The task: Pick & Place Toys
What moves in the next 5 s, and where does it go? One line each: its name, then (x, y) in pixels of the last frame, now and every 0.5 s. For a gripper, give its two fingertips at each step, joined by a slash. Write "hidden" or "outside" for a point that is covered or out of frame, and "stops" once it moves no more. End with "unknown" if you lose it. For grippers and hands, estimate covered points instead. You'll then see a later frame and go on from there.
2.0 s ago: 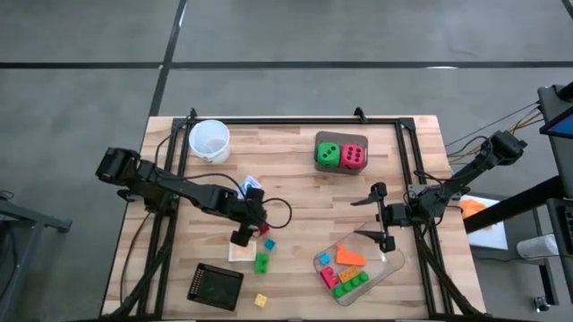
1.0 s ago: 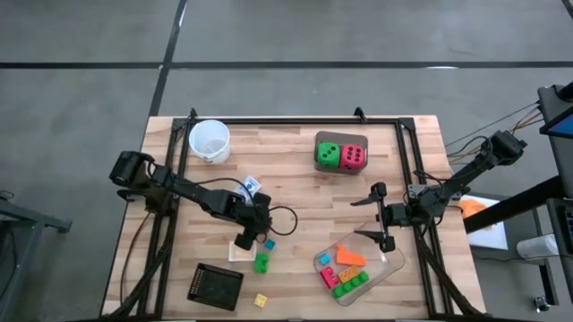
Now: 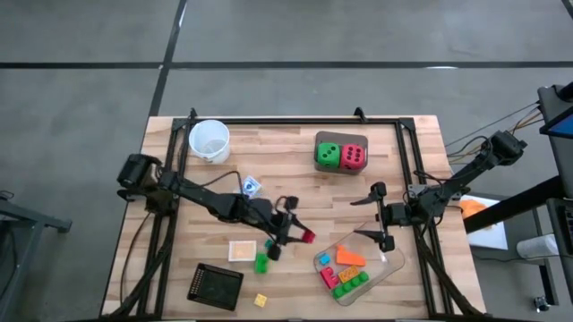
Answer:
small red block: (308, 236) (325, 254) (330, 260) (335, 265) stops
small blue block: (269, 244) (269, 244) hidden hidden hidden hidden hidden hidden (315, 254) (321, 261) (329, 266)
robot's left gripper: (310, 233)/(307, 241) (328, 251)/(325, 259) (329, 249)/(319, 269) (286, 240)/(279, 253) (273, 235)/(267, 247) (275, 235)/(269, 246) (276, 237)/(272, 245) (288, 237)/(284, 245) (321, 251)/(318, 260) (331, 258)/(327, 266) (330, 253)/(320, 273)

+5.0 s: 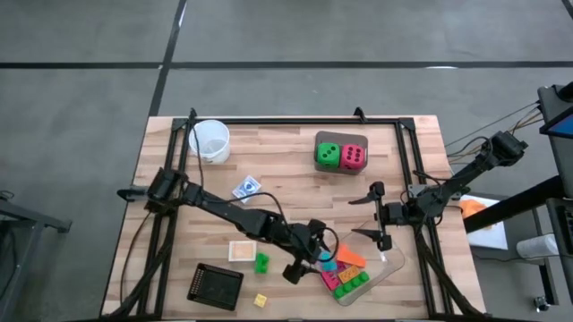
green block: (261, 262) (260, 263) (260, 263) (260, 261) (268, 244) hidden hidden hidden hidden hidden (311, 249)
robot's left gripper: (330, 253)/(320, 273) (278, 266)/(270, 277) (267, 261)/(257, 275) (270, 246)/(261, 262) (274, 223)/(268, 239) (279, 206)/(271, 221) (280, 210)/(268, 220) (281, 216)/(268, 225) (276, 218)/(273, 221) (275, 216)/(275, 216) (311, 245)/(310, 245)

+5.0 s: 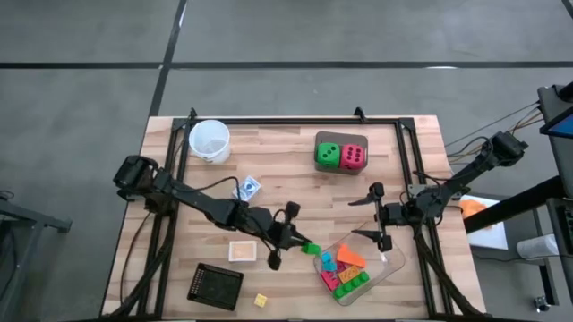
green block: (311, 249) (329, 263) (327, 264) stops
small yellow block: (261, 301) (261, 301) (261, 301) (261, 301) (261, 301) (261, 301) (261, 301) hidden (266, 297) (276, 291) (304, 274)
robot's left gripper: (311, 245)/(310, 245) (329, 258)/(329, 258) (329, 254)/(325, 263) (308, 263)/(298, 278) (268, 282)/(258, 297) (267, 292)/(258, 308) (266, 294)/(257, 310) (269, 289)/(263, 300) (269, 290)/(265, 297) (280, 286)/(276, 295) (306, 271)/(302, 280)

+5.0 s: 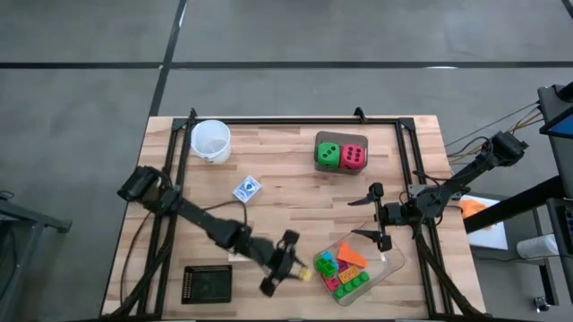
small yellow block: (304, 274) (313, 265) (322, 257) (327, 251) stops
robot's left gripper: (306, 271)/(302, 280) (326, 259)/(322, 268) (335, 252)/(330, 263) (332, 256)/(323, 276) (273, 250)/(267, 264) (257, 239)/(251, 263) (254, 238)/(252, 262) (247, 238)/(247, 262) (245, 236)/(247, 259) (252, 224)/(252, 242) (239, 242)/(237, 263)

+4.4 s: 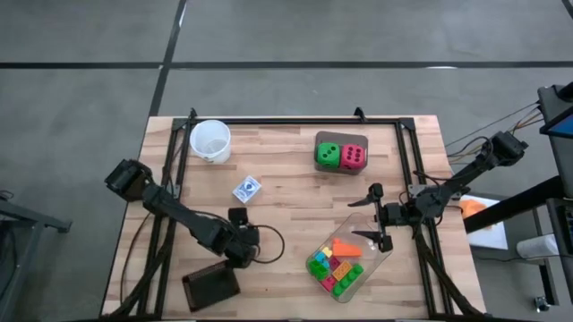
white and orange card box: hidden hidden (213, 279) (210, 282) (212, 288) stops
blue playing card box: (246, 189) (246, 189) (246, 189) (246, 189) (246, 189) (246, 189) (246, 189) (246, 189) (247, 189) (247, 190) (245, 201)
robot's left gripper: (251, 227)/(251, 245) (245, 232)/(245, 253) (221, 264)/(222, 284) (215, 275)/(215, 295) (213, 276)/(213, 298) (230, 257)/(231, 276) (249, 192)/(258, 213) (243, 176)/(255, 192) (242, 179)/(254, 195) (243, 184)/(252, 197) (253, 190)/(259, 205)

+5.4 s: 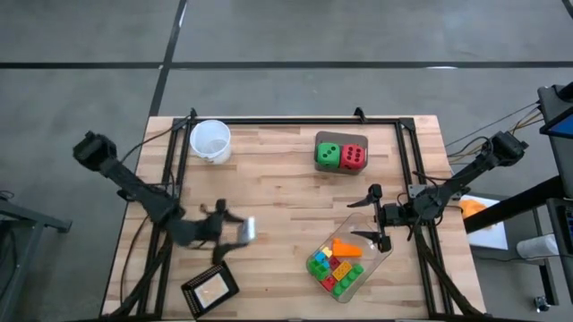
blue playing card box: (246, 231) (232, 249) (219, 267) (210, 279) (211, 283) stops
robot's left gripper: (251, 222)/(251, 242) (217, 257)/(214, 279) (216, 273)/(216, 293) (213, 269)/(215, 289) (215, 280)/(213, 302) (229, 286)/(225, 307) (235, 296)/(223, 315) (224, 238)/(216, 255) (219, 229)/(211, 245) (222, 209)/(216, 225) (231, 183)/(229, 198)
robot's right gripper: (350, 231)/(347, 208) (350, 231)/(347, 208) (350, 231)/(347, 208) (350, 231)/(347, 208) (350, 231)/(347, 208) (350, 231)/(348, 207) (353, 230)/(349, 206) (357, 203)/(359, 182) (378, 231)/(368, 208) (380, 225)/(372, 202) (369, 211)/(365, 189)

